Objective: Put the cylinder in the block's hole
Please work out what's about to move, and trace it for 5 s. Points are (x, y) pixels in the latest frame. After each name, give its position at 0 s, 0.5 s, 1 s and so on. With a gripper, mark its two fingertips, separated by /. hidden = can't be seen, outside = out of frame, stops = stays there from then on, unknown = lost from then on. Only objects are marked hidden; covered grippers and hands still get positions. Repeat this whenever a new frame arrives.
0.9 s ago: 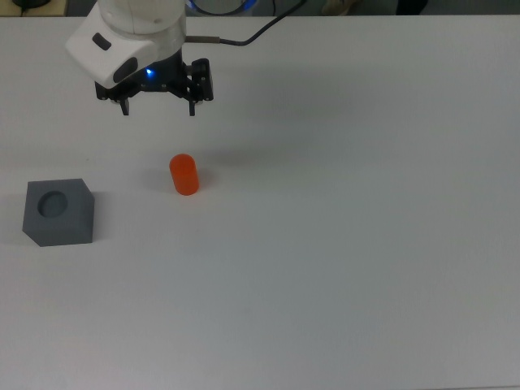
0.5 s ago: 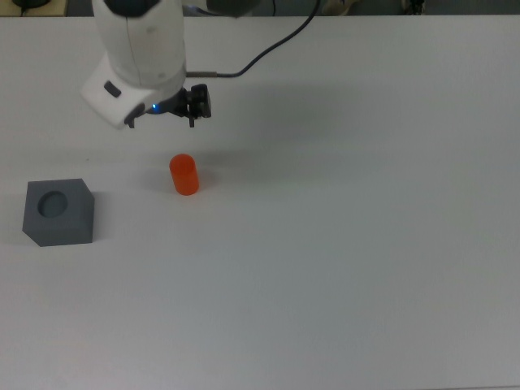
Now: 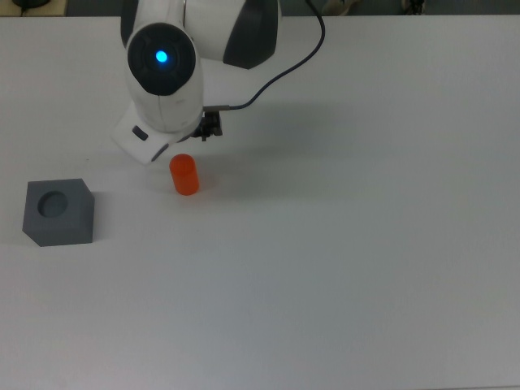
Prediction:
orange cylinder: (184, 175) (184, 175) (179, 174) (151, 172) (93, 171) (42, 182) (46, 188) (50, 189) (49, 196) stops
gripper: (153, 140)/(203, 137) (161, 162)/(208, 158) (168, 169)/(202, 166) (166, 172)/(192, 170) (74, 148)/(104, 152) (32, 168)/(60, 175) (36, 173)/(64, 180) (41, 175)/(68, 181) (35, 172)/(74, 181) (18, 163)/(72, 175) (55, 131)/(113, 139)

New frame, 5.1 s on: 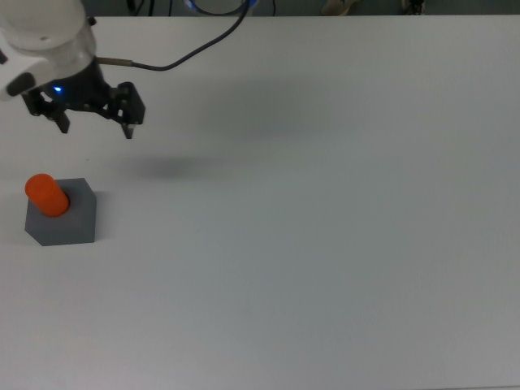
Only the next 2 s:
gripper: (68, 129)/(126, 134) (110, 136)/(169, 136) (114, 130)/(172, 129) stops

